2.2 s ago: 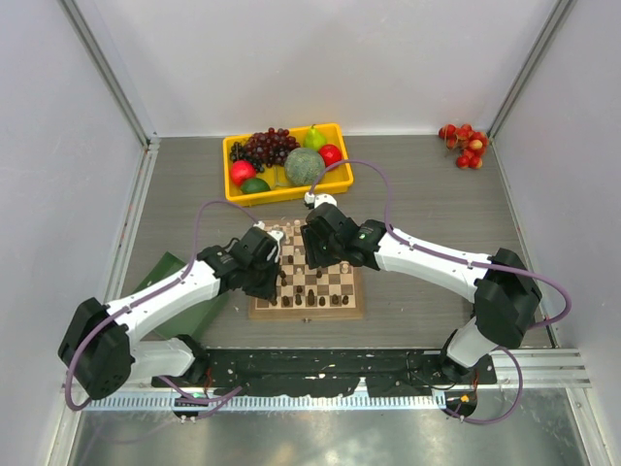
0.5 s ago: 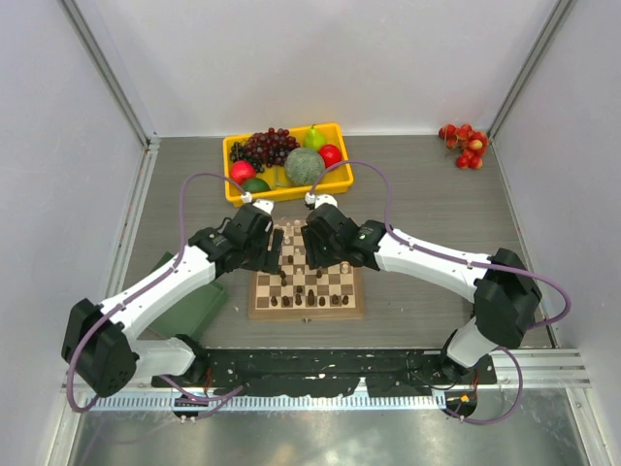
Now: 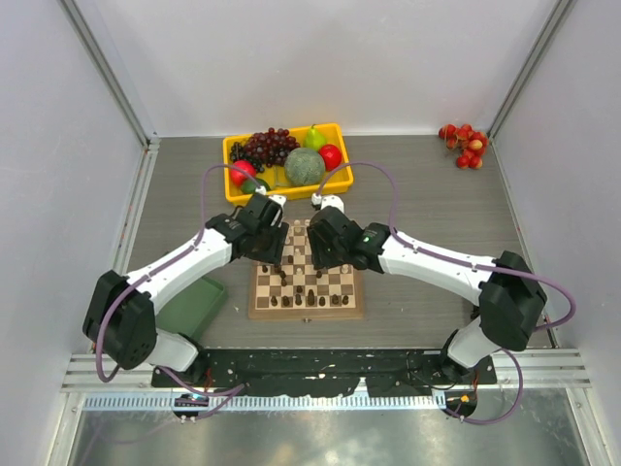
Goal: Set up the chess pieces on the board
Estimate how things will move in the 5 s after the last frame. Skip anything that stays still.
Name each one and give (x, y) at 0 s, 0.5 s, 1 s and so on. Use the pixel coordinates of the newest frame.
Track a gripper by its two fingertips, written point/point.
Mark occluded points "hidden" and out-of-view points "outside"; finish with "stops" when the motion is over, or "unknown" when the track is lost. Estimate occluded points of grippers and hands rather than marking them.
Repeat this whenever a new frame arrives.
dark chess rook: (277, 268) (277, 268) (277, 268) (276, 268) (276, 268) hidden hidden hidden (259, 298) stops
robot's left gripper: (265, 255)/(280, 259) (270, 257)/(281, 260) (274, 260)/(283, 263) (275, 262)/(282, 264) (275, 264)/(281, 265) (274, 261)/(279, 262) (263, 253)/(267, 254) (250, 285)/(255, 286) (255, 290)/(259, 291) (258, 294)/(262, 295) (258, 296)/(263, 297)
robot's right gripper: (314, 260)/(327, 256) (323, 252)/(337, 250) stops

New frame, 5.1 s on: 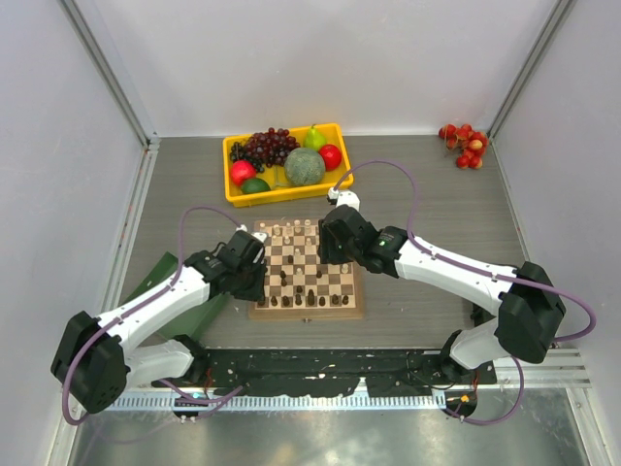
dark chess pawn: (265, 268) (265, 268) (265, 268) hidden hidden hidden (265, 268) (265, 268) (264, 269) (262, 278) (262, 286)
robot's left gripper: (259, 297)/(263, 297) (255, 294)/(261, 295) (258, 294)/(263, 294) (258, 294)/(266, 296) (241, 271)/(270, 274) (246, 262)/(270, 264) (255, 260)/(269, 262) (260, 263)/(268, 264) (263, 263)/(266, 264) (259, 279)/(262, 279) (262, 282)/(265, 283)

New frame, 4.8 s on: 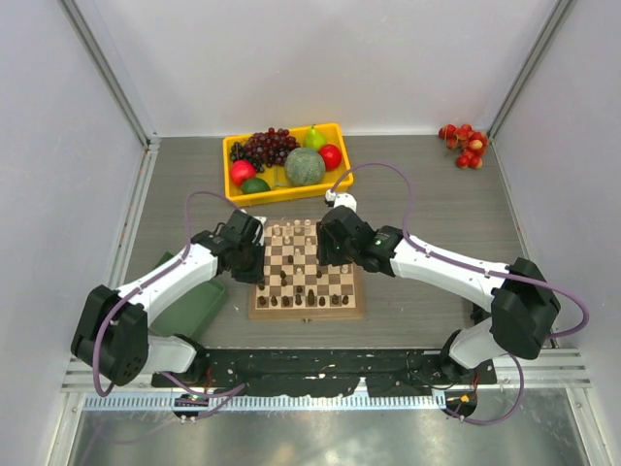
robot's left gripper: (260, 282)/(263, 282) (262, 283)/(265, 283) (262, 284)/(266, 285) (258, 287)/(266, 288) (246, 274)/(269, 276) (197, 259)/(232, 253) (184, 265)/(219, 257) (185, 265)/(220, 258) (187, 266)/(222, 259) stops
robot's right gripper: (318, 256)/(333, 253) (318, 256)/(332, 253) (318, 256)/(332, 253) (317, 255)/(331, 253) (310, 259)/(324, 256) (278, 270)/(290, 265) (278, 277)/(287, 273) (280, 281)/(286, 278) (279, 283)/(282, 281) (272, 286)/(275, 284) (271, 288)/(275, 285)

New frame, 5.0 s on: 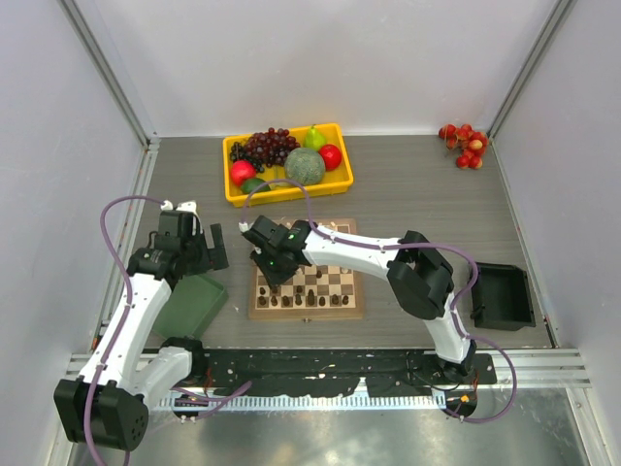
dark chess pawn: hidden hidden hidden hidden hidden (282, 276) (283, 280) (285, 286) stops
robot's right gripper: (271, 288)/(275, 285) (274, 286)/(287, 278) (275, 272)/(288, 265) (275, 274)/(286, 268) (277, 274)/(284, 270) (279, 274)/(283, 272) (281, 278)/(285, 276) (283, 285)/(286, 283) (285, 291)/(288, 288) (285, 289)/(291, 286) (282, 287)/(289, 283)

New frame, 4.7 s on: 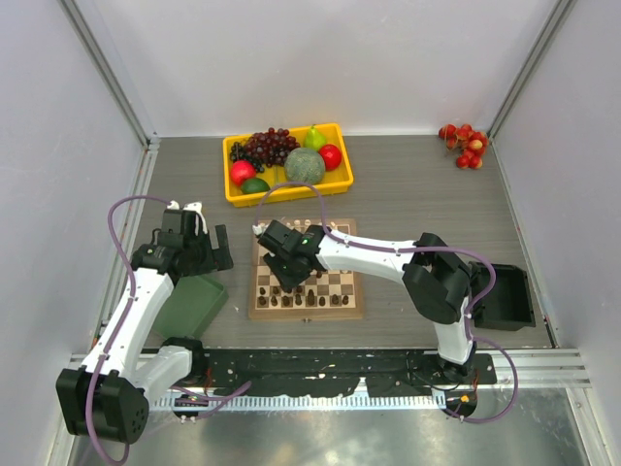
dark chess pawn: hidden hidden hidden (290, 259) (290, 259) (291, 260) (296, 268) (302, 282) hidden hidden hidden
robot's right gripper: (284, 289)/(290, 285) (281, 279)/(289, 273) (284, 261)/(295, 256) (280, 254)/(290, 249) (284, 256)/(290, 254) (286, 257)/(289, 255) (291, 259)/(295, 257) (299, 277)/(302, 275) (306, 276)/(310, 275) (311, 273)/(315, 272) (324, 282)/(327, 281)

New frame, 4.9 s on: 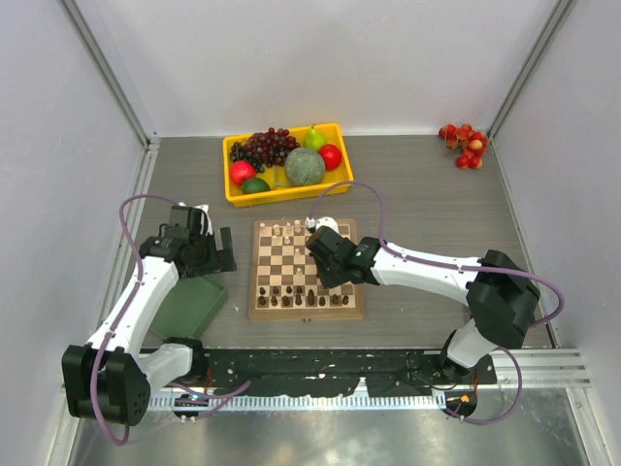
robot's right gripper: (323, 281)/(326, 279) (320, 284)/(323, 283) (319, 286)/(322, 284) (313, 282)/(325, 278) (310, 270)/(323, 266) (313, 274)/(321, 271) (317, 271)/(320, 270) (336, 280)/(340, 279) (335, 285)/(338, 284) (331, 285)/(337, 284) (327, 267)/(337, 264)

